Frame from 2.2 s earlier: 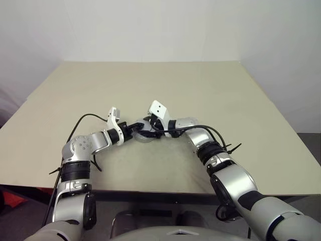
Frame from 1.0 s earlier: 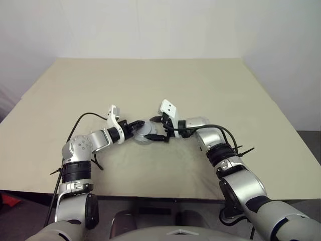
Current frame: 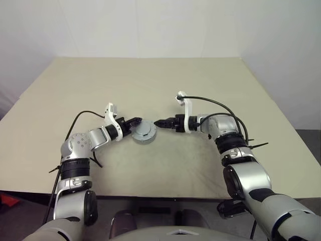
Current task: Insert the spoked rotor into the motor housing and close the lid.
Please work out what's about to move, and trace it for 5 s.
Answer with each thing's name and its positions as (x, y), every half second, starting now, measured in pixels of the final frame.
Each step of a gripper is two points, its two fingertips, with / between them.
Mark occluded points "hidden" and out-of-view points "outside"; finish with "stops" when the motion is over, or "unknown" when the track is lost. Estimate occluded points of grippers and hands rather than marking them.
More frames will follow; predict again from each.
round gray lid: (144, 130) (147, 128) (150, 126) (150, 126) (149, 126) (148, 126) (147, 126) (147, 126) (146, 125) (143, 125) (144, 126)
left gripper: (142, 119)/(139, 126) (137, 122)/(136, 126) (136, 122)/(135, 126) (132, 123)/(130, 126) (130, 123)/(129, 126) (130, 123)/(128, 126) (129, 123)/(128, 126) (126, 124)/(125, 127) stops
right gripper: (154, 123)/(157, 126) (145, 126)/(149, 130) (147, 120)/(151, 126) (147, 116)/(158, 109) (141, 120)/(152, 108) (136, 128)/(148, 114) (135, 130)/(147, 114) (138, 128)/(145, 115) (137, 126)/(144, 114) (133, 126)/(141, 114) (134, 127)/(141, 115)

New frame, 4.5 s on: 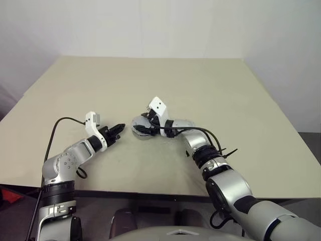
left gripper: (125, 124)/(124, 127) (125, 124)/(124, 127) (126, 123)/(125, 126) (133, 115)/(132, 119) (137, 123)/(135, 126) (137, 123)/(136, 127) (138, 124)/(136, 127) (139, 124)/(137, 127) (139, 126)/(137, 129) (135, 126)/(134, 129) (132, 126)/(130, 129)
right gripper: (133, 126)/(141, 114) (134, 127)/(141, 115) (134, 128)/(142, 115) (134, 128)/(142, 115) (134, 128)/(142, 115) (134, 129)/(143, 115) (135, 121)/(146, 110) (144, 118)/(153, 113) (157, 130)/(160, 130) (144, 124)/(150, 129) (131, 124)/(138, 131)

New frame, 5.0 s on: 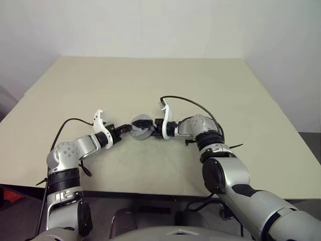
round gray lid: (142, 125) (141, 123) (142, 112) (133, 98) (132, 107) (134, 105) (134, 107) (130, 108) (126, 110) (111, 113) (91, 120)
round gray motor housing: (142, 129) (141, 127) (142, 116) (133, 101) (132, 110) (134, 108) (134, 109) (130, 111) (126, 113) (111, 117) (91, 124)
left gripper: (132, 126)/(130, 129) (131, 126)/(129, 129) (125, 122)/(124, 126) (109, 105)/(108, 110) (115, 93)/(118, 107) (129, 96)/(130, 110) (128, 98)/(130, 110) (124, 100)/(125, 112) (120, 103)/(121, 114) (104, 106)/(106, 118) (80, 113)/(85, 126)
right gripper: (131, 124)/(138, 131) (131, 124)/(138, 131) (134, 112)/(139, 119) (125, 96)/(129, 105) (124, 107)/(128, 114) (125, 105)/(130, 112) (125, 107)/(130, 113) (124, 105)/(129, 112) (124, 104)/(130, 111) (128, 104)/(136, 110) (132, 104)/(141, 110)

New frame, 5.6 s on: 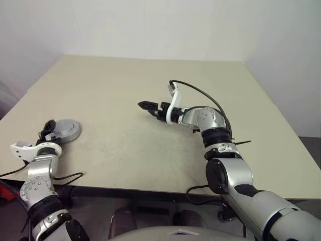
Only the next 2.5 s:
left gripper: (53, 120)/(60, 135) (70, 123)/(79, 136) (93, 122)/(105, 131) (116, 122)/(131, 127) (120, 116)/(135, 121) (119, 115)/(134, 120)
right gripper: (138, 104)/(147, 110) (146, 111)/(155, 112) (157, 120)/(164, 114) (168, 129)/(173, 115) (169, 132)/(174, 118) (167, 130)/(173, 116)

